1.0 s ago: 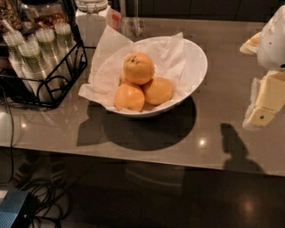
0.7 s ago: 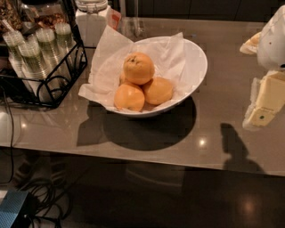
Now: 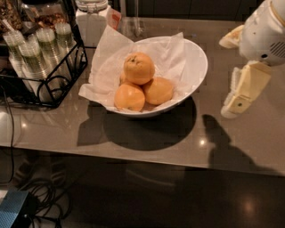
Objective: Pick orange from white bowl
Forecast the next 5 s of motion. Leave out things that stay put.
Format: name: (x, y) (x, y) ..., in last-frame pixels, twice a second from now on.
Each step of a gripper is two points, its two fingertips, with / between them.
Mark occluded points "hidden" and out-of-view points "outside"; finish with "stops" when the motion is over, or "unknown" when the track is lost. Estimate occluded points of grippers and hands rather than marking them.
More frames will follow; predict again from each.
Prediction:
blemished orange: (139, 69) (139, 69) (139, 69) (139, 69) (139, 69) (139, 69) (139, 69) (139, 68) (138, 67) (138, 67) (134, 63)
robot gripper: (221, 44)/(227, 115) (176, 34)/(188, 96) (138, 26)/(154, 80) (123, 30)/(140, 79) (124, 33)/(139, 81) (126, 42)/(140, 84) (130, 50)/(142, 89) (130, 52)/(140, 88) (130, 56)/(133, 84) (130, 56)/(133, 82) (125, 52)/(128, 79)

